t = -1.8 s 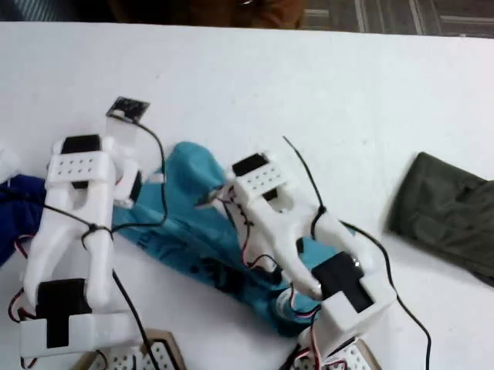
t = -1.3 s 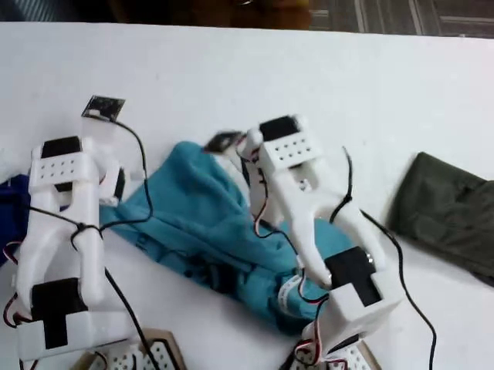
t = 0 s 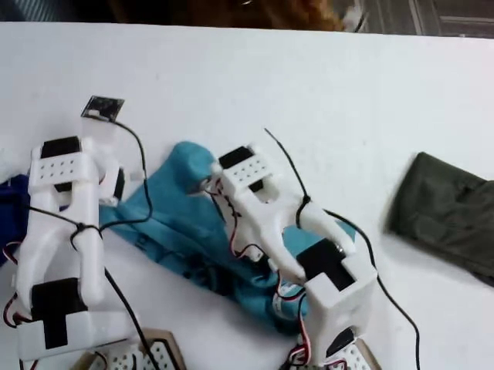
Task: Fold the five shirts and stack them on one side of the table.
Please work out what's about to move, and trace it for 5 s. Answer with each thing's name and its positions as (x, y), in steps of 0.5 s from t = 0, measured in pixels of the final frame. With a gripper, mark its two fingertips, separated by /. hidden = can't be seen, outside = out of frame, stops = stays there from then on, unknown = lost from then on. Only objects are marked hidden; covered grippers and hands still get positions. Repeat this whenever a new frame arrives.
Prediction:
teal T-shirt: (228, 234) (230, 231) (232, 227) (230, 219) (230, 210) (230, 197) (230, 187) (210, 216) (213, 208) (216, 200) (214, 184)
left gripper: (94, 211)/(90, 212) (94, 211)/(89, 212) (93, 211)/(89, 212) (90, 183)/(85, 184) (89, 177)/(84, 178) (78, 165)/(73, 166) (66, 141)/(60, 142) (2, 199)/(0, 202) (25, 168)/(22, 169) (49, 137)/(44, 137) (70, 101)/(65, 101)
right gripper: (265, 270)/(276, 261) (284, 220)/(292, 214) (303, 170)/(307, 167) (303, 160)/(307, 157) (309, 145)/(313, 143) (318, 137)/(323, 135) (332, 134)/(338, 132) (386, 182)/(401, 178) (365, 143)/(378, 140) (345, 105)/(355, 102) (323, 72)/(331, 71)

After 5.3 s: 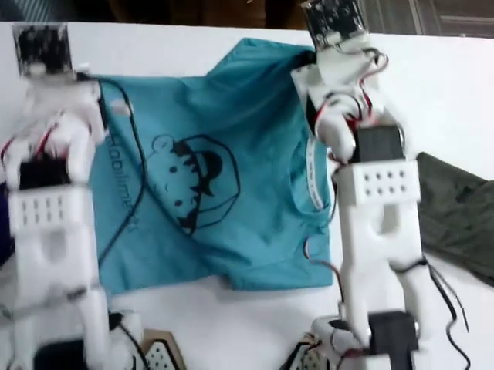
teal T-shirt: (213, 173) (210, 150) (210, 153) (212, 164) (215, 176) (219, 191) (216, 210) (214, 211) (213, 214) stops
left gripper: (83, 79)/(78, 79) (94, 56)/(90, 57) (107, 81)/(102, 82) (106, 105)/(101, 106) (102, 133)/(98, 134) (98, 176)/(93, 176) (96, 223)/(92, 222) (104, 233)/(93, 232) (127, 229)/(90, 231) (136, 199)/(98, 200) (134, 198)/(111, 194)
right gripper: (310, 54)/(316, 52) (295, 18)/(300, 17) (288, 35)/(293, 34) (294, 61)/(298, 59) (302, 82)/(307, 81) (314, 111)/(319, 109) (334, 187)/(339, 184) (333, 220)/(338, 217) (329, 230)/(337, 226) (326, 212)/(350, 200) (305, 179)/(329, 169)

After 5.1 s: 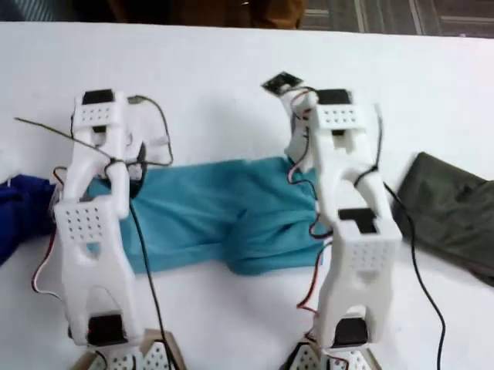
teal T-shirt: (210, 217) (207, 203) (207, 197) (206, 197) (205, 192) stops
left gripper: (133, 197)/(113, 193) (129, 178)/(121, 177) (128, 171)/(122, 170) (127, 170)/(122, 170) (126, 165)/(121, 165) (125, 163)/(120, 163) stops
right gripper: (299, 173)/(323, 163) (291, 159)/(306, 152) (291, 148)/(309, 141) (289, 157)/(299, 152) (286, 152)/(293, 149) (274, 159)/(283, 155) (259, 170)/(272, 164) (245, 181)/(261, 174) (245, 211)/(259, 203) (249, 245)/(259, 238) (260, 220)/(267, 215)

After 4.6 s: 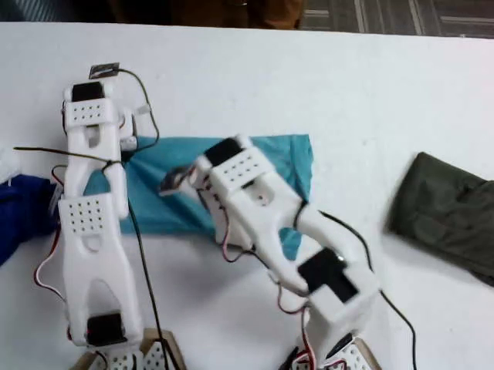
right gripper: (250, 251)/(259, 245) (262, 212)/(269, 208) (273, 205)/(280, 201) (278, 206)/(293, 198) (261, 209)/(278, 201) (253, 239)/(268, 232) (272, 227)/(289, 218) (286, 193)/(303, 184) (291, 170)/(306, 163) (295, 148)/(310, 141) (306, 130)/(322, 122)

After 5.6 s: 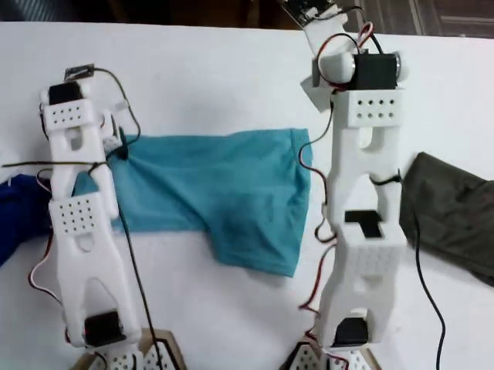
left gripper: (125, 160)/(104, 165) (119, 162)/(91, 168) (116, 171)/(81, 177) (119, 215)/(82, 215) (121, 247)/(83, 244) (114, 236)/(85, 234) (129, 233)/(105, 229) (139, 229)/(122, 224) (140, 225)/(123, 221) stops
right gripper: (324, 112)/(343, 102) (335, 169)/(356, 157) (344, 220)/(367, 206) (343, 249)/(366, 235) (343, 269)/(366, 255) (338, 265)/(361, 252) (325, 261)/(347, 249) (286, 274)/(306, 262) (274, 266)/(286, 259) (266, 203)/(273, 200) (278, 202)/(295, 194)

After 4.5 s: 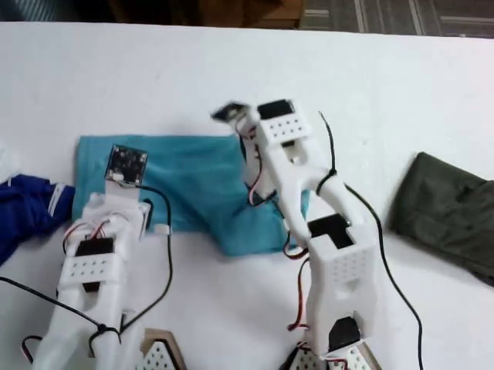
right gripper: (266, 203)/(273, 200) (278, 202)/(295, 194) (302, 235)/(323, 224) (290, 252)/(312, 244) (281, 258)/(301, 251) (281, 233)/(302, 225) (288, 247)/(304, 240) (279, 256)/(293, 249) (278, 251)/(285, 246) (278, 215)/(284, 211) (270, 195)/(276, 191)

